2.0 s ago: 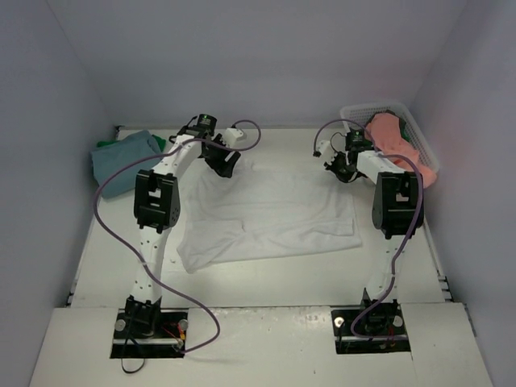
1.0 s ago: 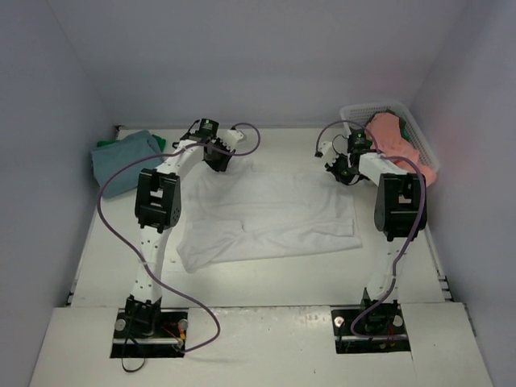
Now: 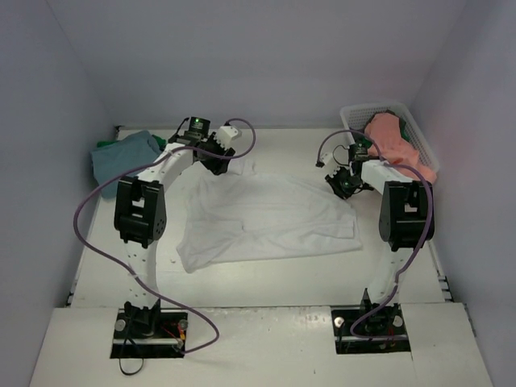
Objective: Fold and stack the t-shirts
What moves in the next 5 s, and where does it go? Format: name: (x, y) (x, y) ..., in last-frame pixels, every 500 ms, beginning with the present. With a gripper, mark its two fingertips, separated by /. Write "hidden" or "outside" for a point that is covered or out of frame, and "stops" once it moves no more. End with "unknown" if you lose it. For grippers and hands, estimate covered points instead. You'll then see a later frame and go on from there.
white t-shirt: (262, 215) (262, 215) (262, 215) (262, 215) (261, 215) (261, 215) (261, 216) (262, 220) (264, 222) (266, 225) (264, 229)
robot's left gripper: (219, 164)/(226, 170) (223, 168)/(229, 175) (223, 165)/(230, 171) (227, 171)/(227, 171) (224, 168)/(224, 168) (221, 162)/(221, 162) (218, 169)/(218, 169) (214, 181)/(214, 181) (215, 182)/(215, 182) (209, 196)/(209, 196) (209, 209)/(209, 209)
robot's right gripper: (336, 199)/(336, 199) (335, 199)/(335, 199) (335, 199)/(335, 199) (334, 200)/(334, 200) (334, 200)/(334, 200) (337, 192)/(337, 192) (337, 194)/(337, 194) (336, 188)/(336, 188) (335, 171)/(335, 171) (340, 174)/(340, 174) (334, 194)/(334, 194)

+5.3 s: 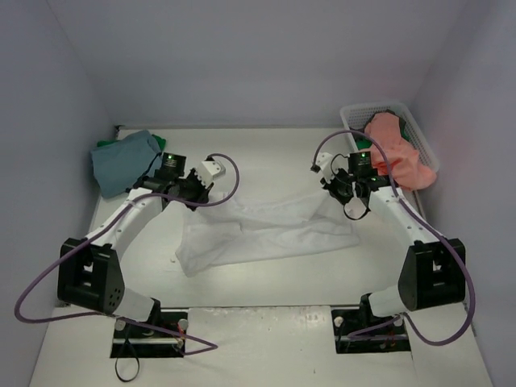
white t-shirt: (263, 231) (264, 223) (261, 213) (260, 218) (260, 226) (260, 228) (260, 231) stops
robot's left gripper: (208, 202)/(208, 202) (213, 179)/(213, 179) (209, 162)/(209, 162) (211, 189)/(211, 189) (209, 204)/(209, 204) (208, 218)/(208, 218) (207, 226)/(207, 226) (205, 234)/(205, 234) (201, 237)/(206, 248) (203, 229)/(205, 233) (204, 226)/(206, 229)
robot's right gripper: (332, 196)/(332, 196) (330, 178)/(330, 178) (335, 169)/(335, 169) (336, 181)/(336, 181) (334, 191)/(334, 191) (335, 198)/(335, 198) (336, 204)/(336, 204) (340, 212)/(340, 212) (341, 219)/(343, 215) (345, 214)/(347, 210) (337, 190)/(337, 190)

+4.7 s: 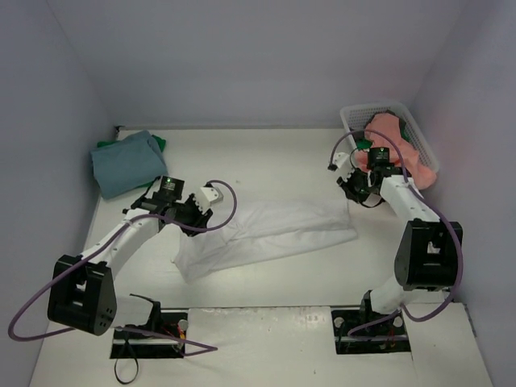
robot's left gripper: (203, 226)/(206, 230) (204, 226)/(206, 229) (204, 227)/(207, 231) (206, 219)/(210, 224) (208, 224)/(208, 224) (208, 229)/(208, 230) (211, 230)/(211, 230) (217, 199)/(217, 199) (232, 179)/(232, 179) (261, 179)/(261, 179) (259, 177)/(259, 177)
robot's right gripper: (347, 198)/(347, 197) (332, 198)/(332, 198) (332, 217)/(332, 217) (327, 239)/(327, 239) (323, 218)/(323, 218) (322, 227)/(322, 227) (319, 231)/(319, 231) (289, 251)/(289, 251) (276, 273)/(276, 273) (260, 278)/(260, 278) (256, 270)/(257, 263)

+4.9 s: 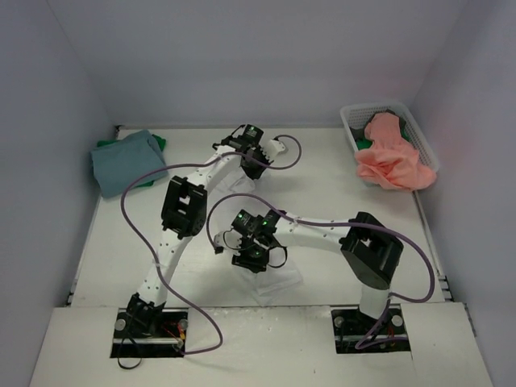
white t-shirt: (252, 231) (252, 231) (252, 231) (255, 231) (255, 227) (253, 220) (250, 212) stops
robot's left gripper: (260, 178)/(260, 178) (244, 163)/(244, 163) (239, 193)/(239, 193) (242, 191)/(242, 191) (251, 178)/(251, 178) (252, 173)/(252, 173) (244, 169)/(245, 169) (232, 143)/(243, 150) (196, 161)/(208, 171) (161, 185)/(176, 197) (153, 187)/(169, 197)
robot's right gripper: (256, 272)/(256, 266) (264, 240)/(264, 240) (272, 241)/(272, 241) (270, 253)/(270, 253) (259, 257)/(259, 257) (258, 247)/(258, 247) (260, 243)/(260, 242) (263, 245)/(266, 236) (269, 282)/(267, 267) (271, 282)/(268, 267) (265, 292)/(261, 277)

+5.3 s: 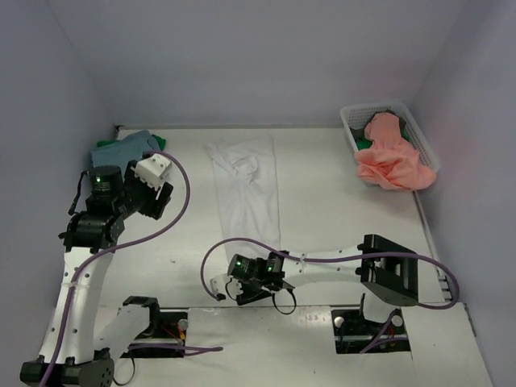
white t-shirt: (250, 210) (249, 210) (249, 208) (248, 208) (248, 213) (248, 215) (248, 212) (247, 207) (246, 203) (244, 196) (244, 189)
robot's right gripper: (258, 288)/(254, 274) (250, 283)/(247, 269) (247, 280)/(245, 268) (246, 269)/(246, 269) (251, 275)/(251, 275) (252, 276)/(252, 275) (251, 235)/(251, 234) (247, 216)/(247, 216) (244, 208)/(244, 208) (240, 201)/(240, 199) (244, 187)/(246, 177)

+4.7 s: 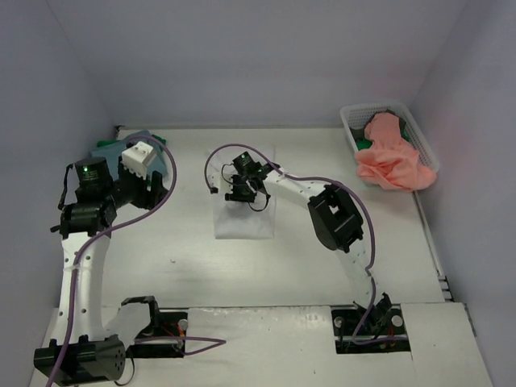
white t-shirt: (243, 193) (244, 187) (246, 180) (246, 180) (246, 180) (246, 180) (246, 180) (246, 180) (246, 179) (245, 174) (248, 179)
robot's right gripper: (242, 197)/(243, 190) (245, 181)/(248, 172) (250, 175)/(254, 167) (251, 177)/(255, 169) (256, 169)/(262, 159) (257, 235)/(258, 221) (255, 236)/(257, 222) (252, 232)/(253, 218) (246, 225)/(248, 212) (247, 212)/(248, 205) (251, 218)/(251, 217)

